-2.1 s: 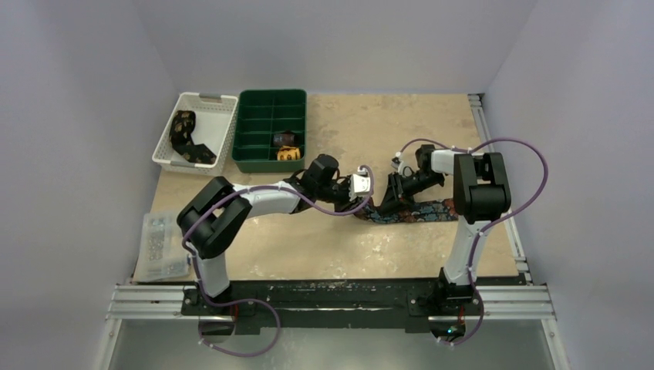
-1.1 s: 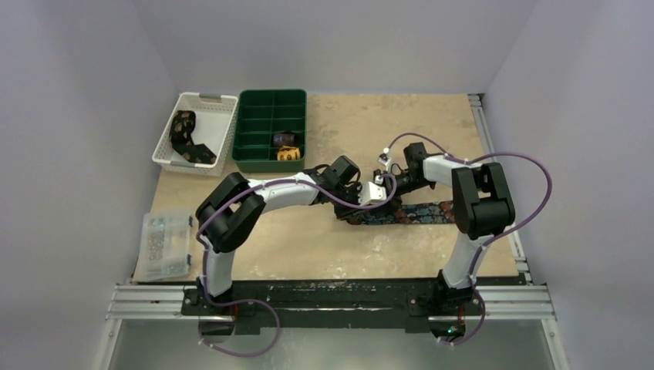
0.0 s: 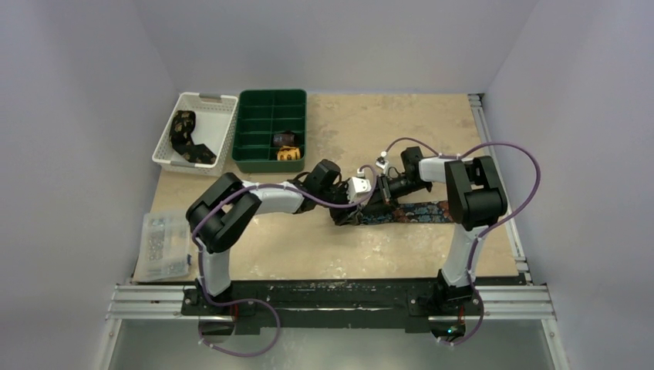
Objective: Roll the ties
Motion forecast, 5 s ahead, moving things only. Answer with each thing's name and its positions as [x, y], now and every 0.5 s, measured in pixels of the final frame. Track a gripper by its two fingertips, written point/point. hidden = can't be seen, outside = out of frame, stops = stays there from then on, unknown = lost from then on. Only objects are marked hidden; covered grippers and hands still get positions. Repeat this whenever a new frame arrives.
robot's right gripper: [364, 215]/[364, 215] [367, 216]/[367, 216] [367, 214]/[370, 216] [362, 206]/[368, 209] [364, 211]/[364, 211] [367, 211]/[367, 211] [370, 211]/[370, 211] [363, 196]/[371, 197] [365, 208]/[371, 210] [374, 212]/[377, 214] [372, 208]/[377, 211]

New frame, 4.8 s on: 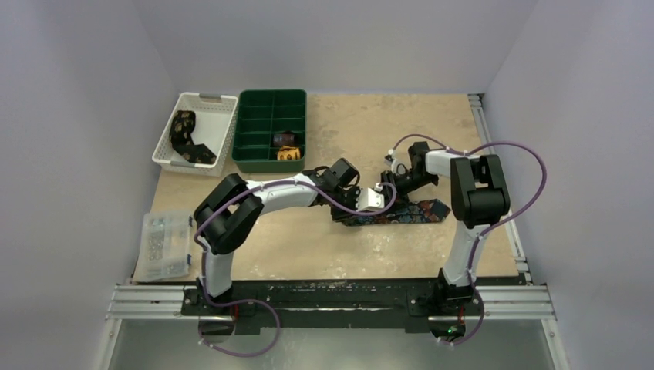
robot's left gripper: [351, 215]/[351, 221] [352, 215]/[352, 221] [352, 215]/[352, 221] [349, 211]/[353, 227] [354, 203]/[361, 221] [359, 212]/[361, 219] [356, 211]/[358, 218] [355, 212]/[357, 219] [354, 209]/[357, 223] [365, 207]/[369, 218] [366, 209]/[368, 218]
robot's right gripper: [373, 211]/[378, 213] [363, 205]/[368, 207] [357, 212]/[359, 213] [361, 213]/[361, 213] [365, 213]/[365, 213] [367, 214]/[367, 214] [370, 206]/[377, 208] [361, 207]/[364, 209] [368, 211]/[368, 211] [372, 212]/[372, 212] [374, 210]/[377, 211]

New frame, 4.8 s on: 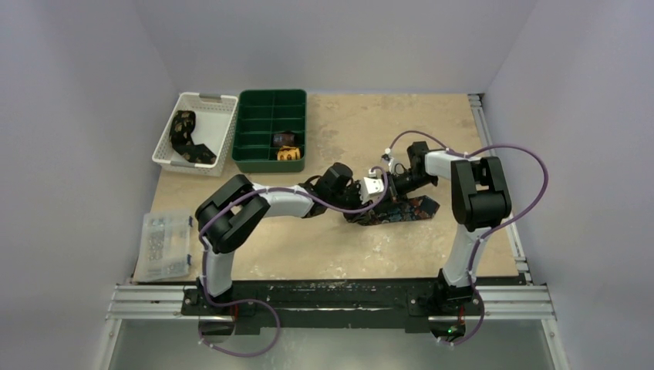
robot's left gripper: [368, 209]/[370, 218] [366, 209]/[368, 217] [363, 203]/[365, 211] [357, 210]/[358, 219] [358, 210]/[359, 218] [356, 210]/[358, 218] [357, 209]/[358, 217] [357, 209]/[358, 218] [353, 208]/[357, 225] [362, 206]/[365, 217] [363, 208]/[365, 216]
robot's right gripper: [374, 213]/[374, 213] [382, 206]/[385, 207] [383, 214]/[384, 214] [377, 204]/[383, 207] [366, 204]/[372, 206] [369, 208]/[376, 212] [363, 205]/[369, 207] [363, 211]/[363, 211] [366, 212]/[366, 212] stops

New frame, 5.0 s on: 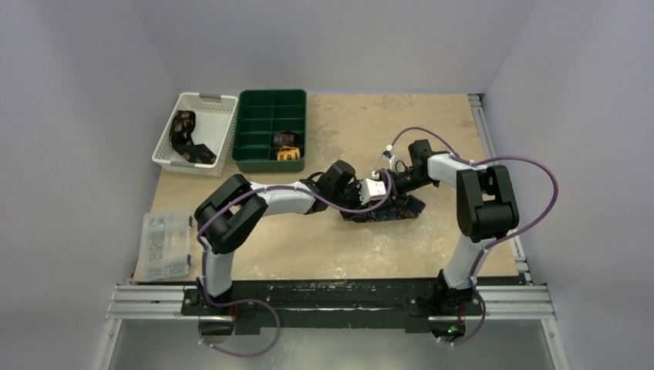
robot's right gripper: [368, 209]/[374, 211] [367, 207]/[367, 207] [373, 209]/[373, 209] [377, 211]/[377, 211] [372, 206]/[378, 207] [371, 209]/[376, 211] [373, 210]/[373, 210] [376, 211]/[376, 211] [376, 210]/[378, 211] [382, 212]/[385, 214] [382, 215]/[385, 217]

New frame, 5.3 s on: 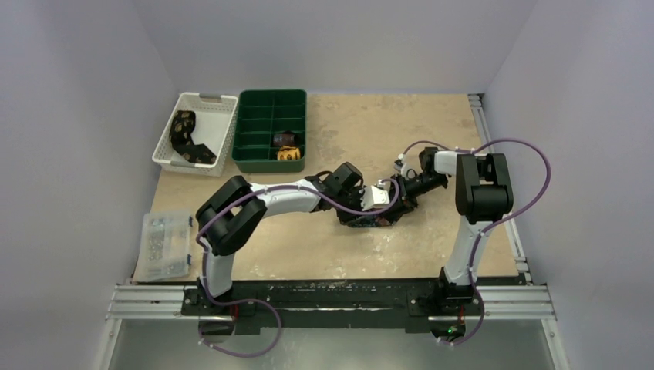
dark floral patterned tie: [375, 213] [375, 213] [374, 213] [373, 214] [374, 213] [375, 213] [374, 213] [372, 214] [363, 215] [357, 215] [354, 214]
robot's left gripper: [357, 213]/[358, 222] [357, 214]/[359, 223] [357, 213]/[359, 224] [358, 212]/[359, 225] [357, 202]/[364, 226] [351, 174]/[363, 198] [359, 191]/[365, 216] [357, 206]/[361, 225] [342, 211]/[348, 231] [348, 213]/[353, 225] [342, 215]/[345, 222]
robot's right gripper: [382, 215]/[385, 217] [381, 212]/[385, 215] [367, 208]/[374, 212] [365, 213]/[365, 213] [370, 213]/[370, 213] [371, 212]/[371, 212] [372, 212]/[372, 212] [371, 213]/[371, 213] [357, 217]/[357, 217] [357, 217]/[357, 217] [357, 208]/[364, 209]

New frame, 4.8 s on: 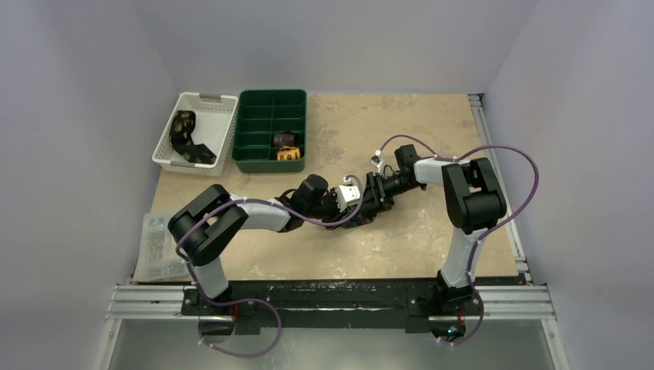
dark floral patterned tie: [355, 214] [352, 215] [352, 215] [351, 214] [350, 214] [349, 214] [349, 214] [349, 213] [348, 213] [347, 207] [345, 191]
robot's left gripper: [346, 214]/[349, 221] [343, 216]/[345, 224] [341, 215]/[344, 226] [342, 209]/[348, 225] [349, 214]/[352, 222] [348, 212]/[350, 221] [348, 212]/[350, 221] [348, 213]/[350, 221] [348, 212]/[350, 221] [343, 198]/[351, 218] [300, 167]/[316, 177]
robot's right gripper: [356, 212]/[362, 215] [348, 209]/[355, 210] [348, 213]/[348, 213] [353, 214]/[353, 214] [355, 213]/[358, 214] [366, 203]/[379, 206] [352, 206]/[360, 210] [352, 212]/[359, 215] [353, 213]/[353, 213] [353, 212]/[353, 212] [352, 191]/[352, 191]

